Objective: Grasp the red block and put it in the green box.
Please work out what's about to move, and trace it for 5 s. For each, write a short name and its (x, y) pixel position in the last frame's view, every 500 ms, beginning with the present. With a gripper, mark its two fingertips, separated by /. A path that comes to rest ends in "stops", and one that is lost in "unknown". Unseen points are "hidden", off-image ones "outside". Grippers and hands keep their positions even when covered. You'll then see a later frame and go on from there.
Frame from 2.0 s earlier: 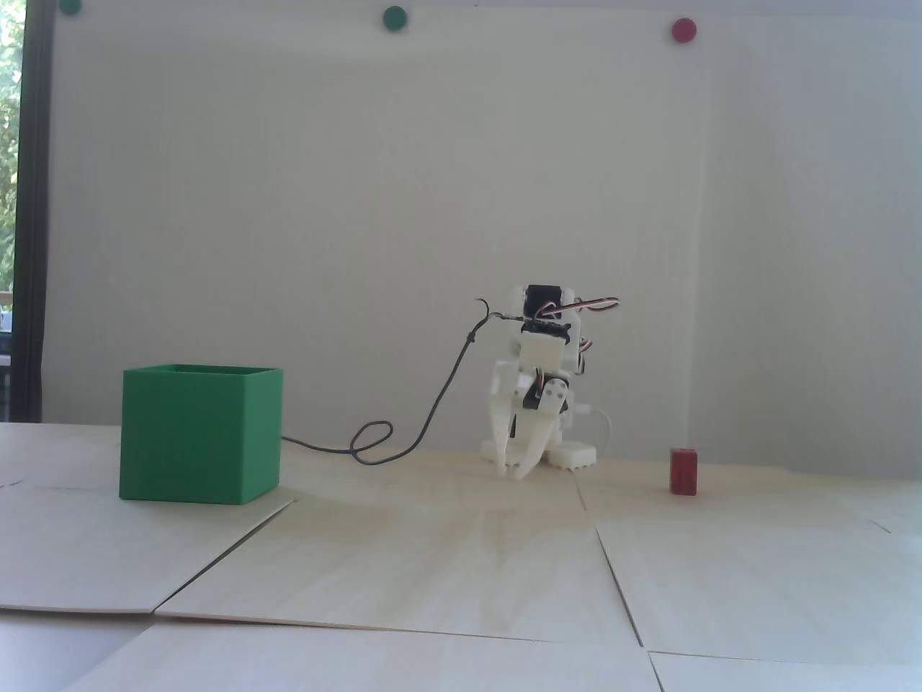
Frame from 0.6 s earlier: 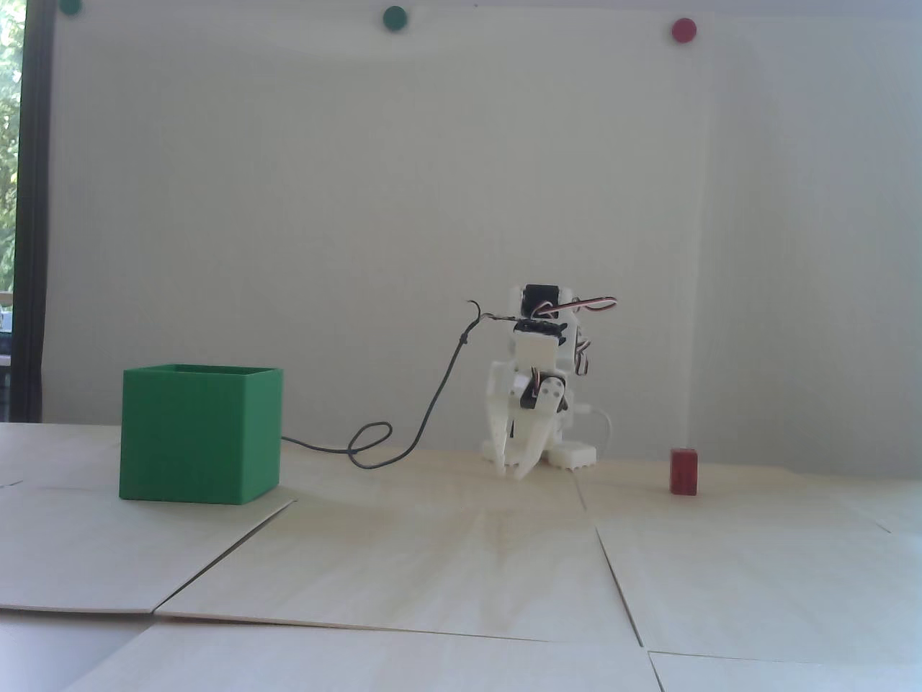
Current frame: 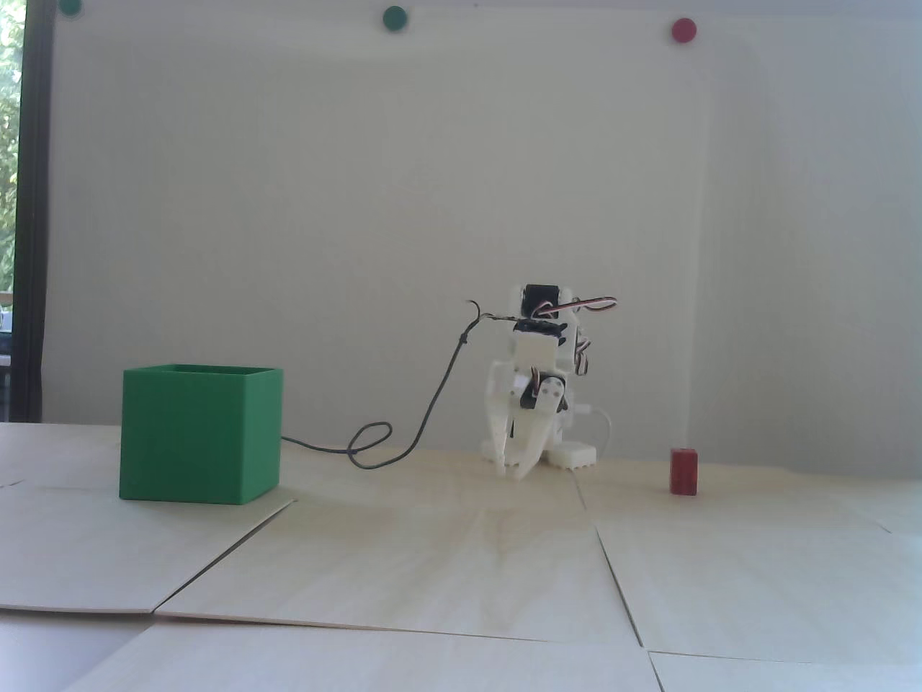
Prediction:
red block: (683, 471) (683, 471) (683, 471) (683, 471) (683, 471) (683, 471) (683, 471) (683, 471) (683, 471) (683, 471) (638, 454)
gripper: (521, 469)/(521, 469) (547, 389)/(547, 389) (605, 388)/(606, 388) (669, 384)/(669, 384) (679, 392)/(679, 392) (670, 405)/(670, 405) (682, 407)/(694, 405) (674, 434)/(702, 431) (667, 466)/(708, 462) (668, 469)/(699, 466) (648, 469)/(657, 469)

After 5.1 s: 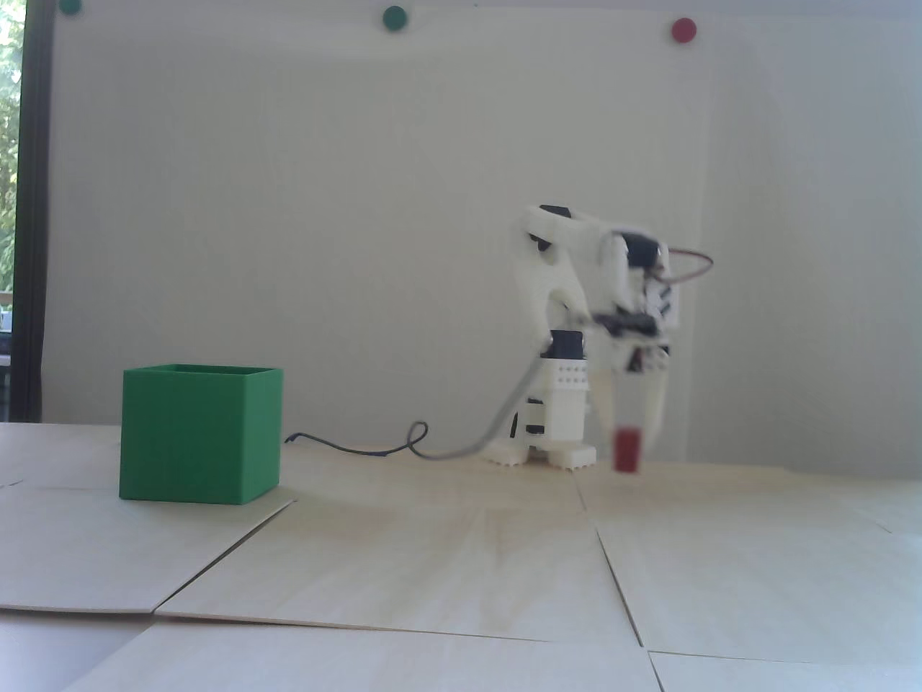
red block: (627, 450) (437, 353) (260, 279) (200, 327) hidden hidden hidden hidden hidden hidden hidden
gripper: (624, 447)/(633, 447) (463, 300)/(470, 299) (227, 270)/(229, 268) (182, 240)/(186, 236) (198, 246)/(199, 244) (300, 236)/(301, 236) (312, 284)/(313, 284) (385, 316)/(385, 316) (505, 407)/(506, 407) (530, 472)/(530, 472) (529, 476)/(530, 476)

